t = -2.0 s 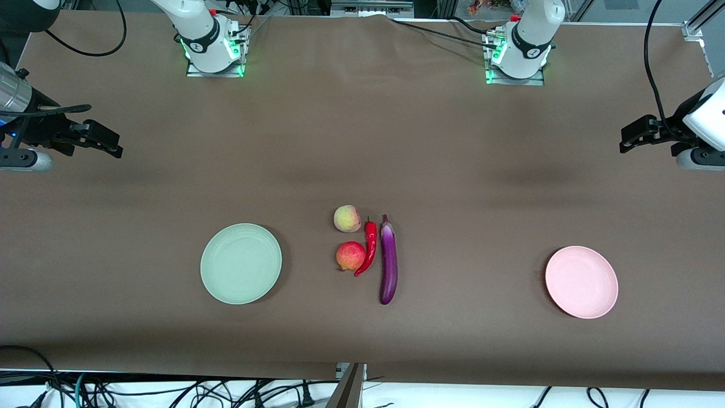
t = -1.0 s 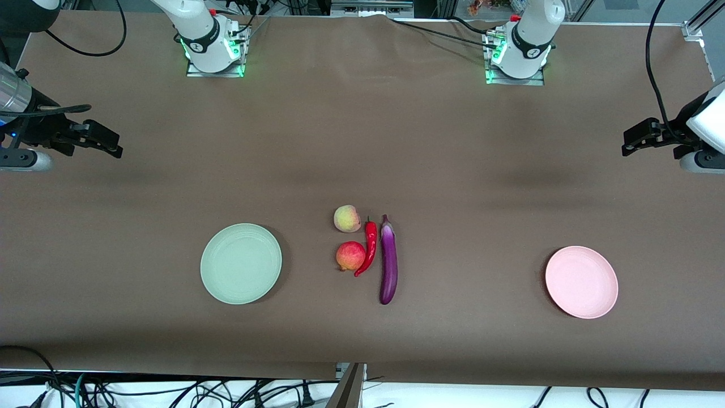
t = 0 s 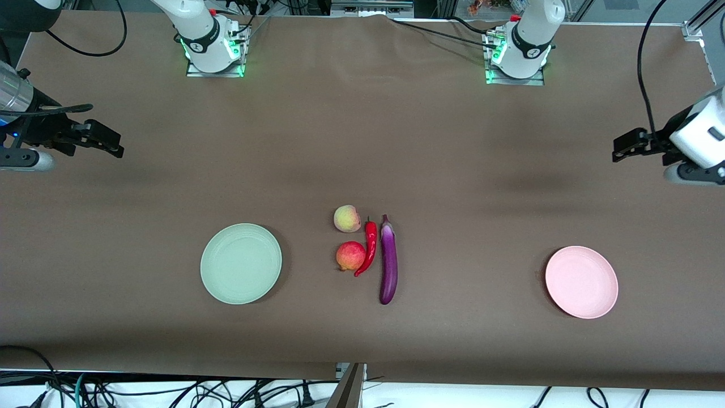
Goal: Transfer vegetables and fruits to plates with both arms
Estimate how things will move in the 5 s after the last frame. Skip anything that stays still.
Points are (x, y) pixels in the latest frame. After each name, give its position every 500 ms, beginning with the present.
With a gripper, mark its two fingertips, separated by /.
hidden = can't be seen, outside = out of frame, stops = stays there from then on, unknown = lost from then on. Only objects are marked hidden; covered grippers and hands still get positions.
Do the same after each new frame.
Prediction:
red pomegranate: (351, 256) (351, 256) (351, 256) (351, 256) (351, 256) (351, 256) (351, 256) (351, 256) (345, 259) (307, 261) (257, 254)
purple eggplant: (389, 261) (389, 261) (389, 261) (389, 261) (389, 261) (391, 261) (394, 261) (399, 264) (423, 276) (514, 281) (590, 274)
robot's left gripper: (614, 157)/(661, 160) (544, 195)/(584, 200) (447, 229)/(482, 230) (395, 249)/(427, 248) (386, 259)/(418, 260) (382, 258)/(412, 259) (383, 260)/(403, 260) (384, 262)/(403, 261) (410, 278)/(422, 278) (516, 280)/(529, 283) (592, 272)/(604, 276)
robot's right gripper: (77, 153)/(121, 154) (77, 153)/(121, 154) (77, 153)/(121, 154) (116, 161)/(158, 159) (190, 187)/(226, 185) (290, 215)/(322, 220) (324, 246)/(353, 253) (331, 255)/(358, 262) (337, 256)/(360, 262) (298, 261)/(323, 266) (230, 257)/(258, 257)

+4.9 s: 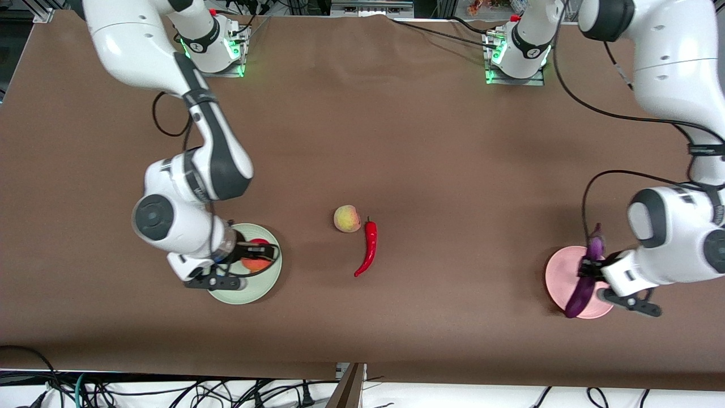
yellow-pink peach: (347, 219) (347, 219) (347, 219) (347, 219) (347, 217) (346, 216) (331, 215) (265, 214) (224, 225) (216, 254) (215, 263)
red chili pepper: (368, 248) (368, 248) (368, 248) (368, 248) (368, 248) (368, 248) (368, 248) (368, 248) (372, 250) (411, 267) (503, 285)
robot's left gripper: (581, 273)/(593, 278) (590, 274)/(601, 279) (582, 275)/(599, 282) (564, 279)/(594, 292) (494, 277)/(524, 283) (426, 267)/(456, 269) (382, 254)/(411, 255) (367, 243)/(395, 243) (364, 238)/(384, 238) (395, 259)/(404, 258) (506, 274)/(516, 276)
robot's right gripper: (241, 257)/(269, 258) (231, 255)/(263, 255) (284, 232)/(315, 241) (329, 212)/(354, 230) (332, 209)/(347, 234) (334, 215)/(345, 233) (320, 214)/(333, 231) (245, 218)/(267, 228) (197, 236)/(222, 241) (196, 243)/(226, 249) (187, 240)/(221, 248)

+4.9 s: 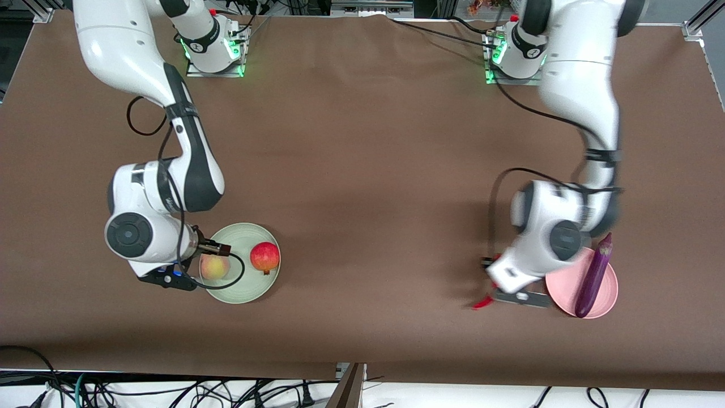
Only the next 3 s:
yellow-pink peach: (214, 266) (225, 241) stops
red chili pepper: (494, 284) (563, 286) (570, 282) stops
robot's left gripper: (490, 273)/(500, 274) (565, 273)/(574, 275) (572, 270)/(587, 273) (570, 259)/(602, 268) (592, 233)/(629, 236) (629, 190)/(678, 193) (621, 152)/(665, 153)
robot's right gripper: (189, 242)/(222, 249) (159, 211)/(197, 220) (128, 157)/(168, 163) (109, 150)/(149, 153) (110, 154)/(152, 157) (102, 158)/(144, 162) (102, 158)/(144, 162)

